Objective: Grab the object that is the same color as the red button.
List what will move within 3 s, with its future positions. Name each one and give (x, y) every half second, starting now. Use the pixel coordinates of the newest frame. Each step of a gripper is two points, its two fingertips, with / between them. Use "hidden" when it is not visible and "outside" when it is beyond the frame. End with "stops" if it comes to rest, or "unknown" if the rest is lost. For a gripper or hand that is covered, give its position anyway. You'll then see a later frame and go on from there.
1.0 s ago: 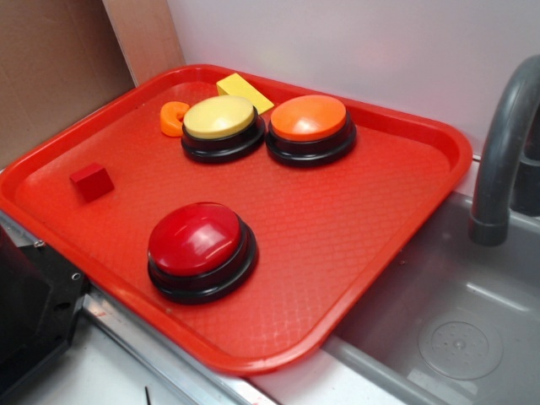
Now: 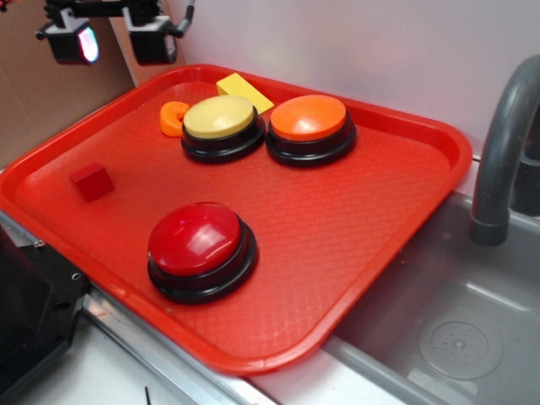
red cube block: (92, 182) (92, 182) (90, 182) (86, 182) (71, 133) (53, 72) (42, 35)
robot's right gripper: (95, 61)/(158, 61) (70, 127)/(134, 108) (67, 172)/(128, 152) (63, 200)/(123, 181) (74, 179)/(121, 167) (61, 69)/(109, 63) (26, 33)/(69, 38)

